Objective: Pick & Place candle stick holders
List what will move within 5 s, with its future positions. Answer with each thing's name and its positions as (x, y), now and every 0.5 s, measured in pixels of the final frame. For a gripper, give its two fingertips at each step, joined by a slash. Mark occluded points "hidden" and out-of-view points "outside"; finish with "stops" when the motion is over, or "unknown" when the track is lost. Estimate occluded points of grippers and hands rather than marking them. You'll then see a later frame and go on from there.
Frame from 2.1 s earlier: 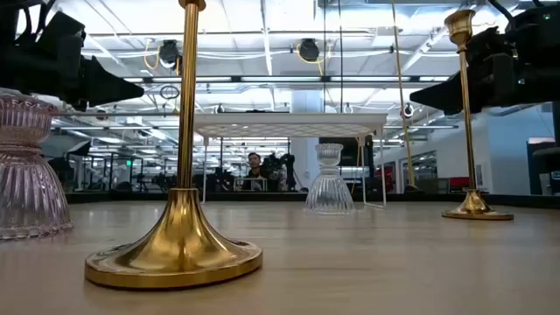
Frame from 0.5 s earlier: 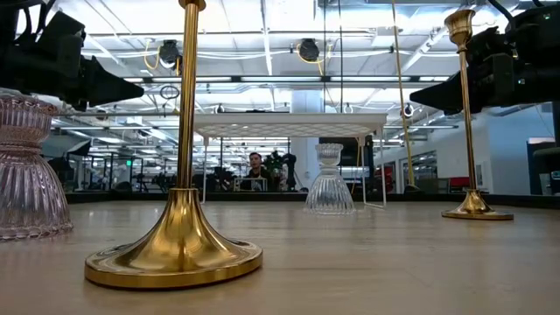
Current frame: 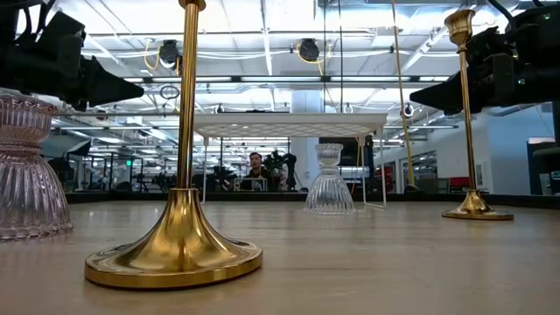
brass candlestick holder: (468, 116) (468, 116) (468, 116) (468, 116) (468, 116) (468, 116) (468, 116) (468, 116) (468, 116) (476, 112) (480, 110)
robot's left gripper: (143, 92)/(143, 91) (143, 92)/(143, 91) (143, 92)/(143, 91) (143, 92)/(143, 91) (143, 92)/(143, 91) (143, 92)/(143, 91) (143, 92)/(143, 91) (144, 87)/(144, 86) (144, 73)/(145, 71) (144, 69)/(145, 64) (144, 69)/(145, 64)
robot's right gripper: (414, 104)/(414, 104) (414, 104)/(414, 104) (414, 104)/(414, 104) (414, 104)/(414, 104) (414, 104)/(414, 104) (414, 104)/(414, 104) (414, 104)/(414, 104) (412, 91)/(412, 91) (419, 69)/(417, 70) (478, 59)/(446, 74) (464, 81)/(437, 93)

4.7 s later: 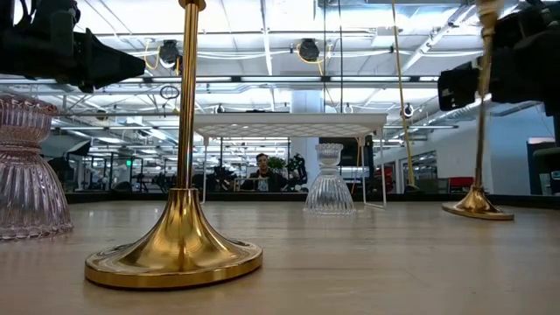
brass candlestick holder: (482, 108) (477, 111) (473, 113) (469, 115) (469, 116) (465, 117) (439, 93) (385, 19) (341, 49) (350, 75) (351, 75)
robot's right gripper: (472, 58)/(442, 72) (473, 91)/(445, 103) (454, 107)/(434, 113) (469, 112)/(449, 118) (495, 99)/(471, 107) (469, 64)/(449, 71) (431, 44)/(428, 46) outside (337, 10)/(338, 12) (344, 40)/(345, 42) (344, 45)/(346, 47)

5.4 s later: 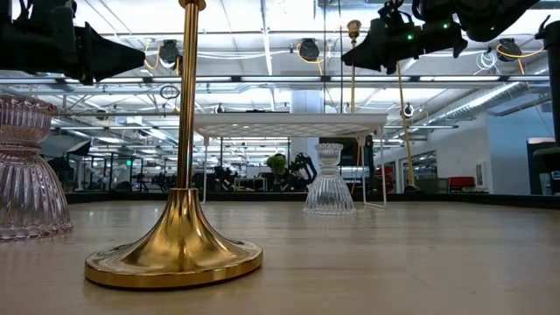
robot's left gripper: (144, 60)/(145, 56) (145, 70)/(145, 65) (143, 93)/(143, 91) (139, 56)/(129, 50) outside outside outside outside (5, 7)/outside (66, 27)/(28, 7) (68, 47)/(20, 24)
robot's right gripper: (343, 55)/(347, 59) (346, 59)/(352, 65) (362, 64)/(366, 71) (372, 40)/(367, 57) (378, 23)/(367, 43) (383, 16)/(369, 37) (388, 2)/(369, 23) outside/(372, 17) outside/(333, 14) (301, 13)/(287, 33) (301, 14)/(287, 34)

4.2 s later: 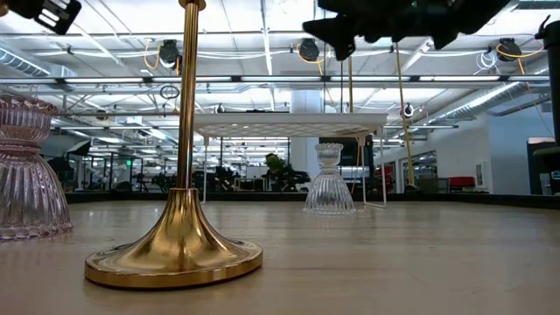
brass candlestick holder: (0, 105) (7, 106) (15, 106) (29, 103) (68, 83) (130, 52) (215, 29) (272, 28) (295, 46) (312, 67) (306, 66)
robot's left gripper: outside (83, 43)/(40, 24) (60, 52)/(16, 30) (63, 60)/(32, 45) (56, 54)/(54, 53) outside outside outside (301, 18)/(302, 17) (311, 41)/(312, 40) (306, 37)/(307, 36)
robot's right gripper: (318, 2)/(305, 25) (301, 13)/(287, 33) (301, 15)/(287, 35) (301, 14)/(287, 34) (299, 5)/(286, 25) (287, 7)/(282, 26) outside/(277, 17) (327, 26)/(328, 39) (344, 58)/(342, 68) (370, 93)/(367, 100) (371, 93)/(367, 100)

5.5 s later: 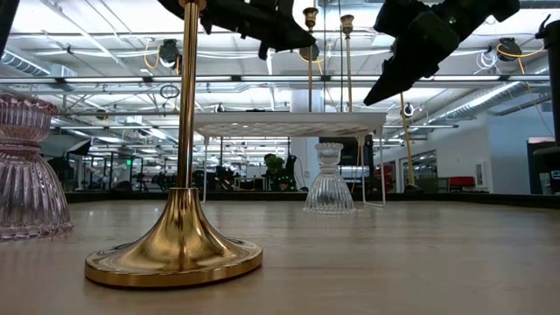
brass candlestick holder: (184, 129) (184, 129) (184, 129) (183, 129) (177, 129) (171, 129) (168, 129) (168, 129) (167, 128) (167, 128) (168, 99)
robot's left gripper: (312, 44)/(313, 43) (314, 40)/(316, 37) (305, 48)/(309, 43) (256, 3)/outside outside outside outside outside outside outside outside
robot's right gripper: (371, 93)/(367, 100) (371, 93)/(367, 100) (370, 98)/(366, 104) (349, 48)/(332, 70) (288, 25)/(255, 63) outside outside outside (246, 38)/(204, 74) (278, 25)/(213, 67) (211, 21)/(151, 54)

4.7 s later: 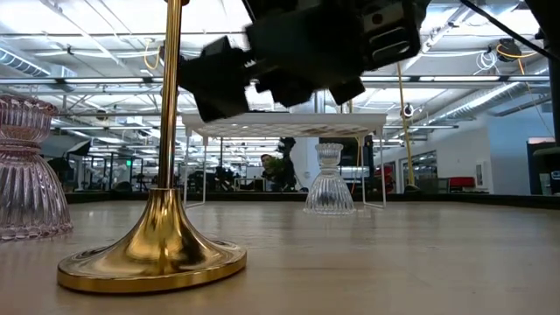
brass candlestick holder: (166, 128) (169, 80) (171, 32) (250, 5) (320, 26) (351, 69) (358, 79) stops
robot's left gripper: outside outside outside outside outside (246, 5)/outside (278, 39)/(284, 33) (293, 76)/(299, 74) (312, 92)/(319, 90) (318, 92)/(323, 90) (323, 89)/(325, 88)
robot's right gripper: (252, 30)/(189, 66) outside/(132, 35) (149, 15)/(147, 19) outside (336, 7)/(336, 8) (349, 60)/(349, 60) (350, 66)/(351, 68) (350, 68)/(353, 71) (352, 73)/(356, 77) stops

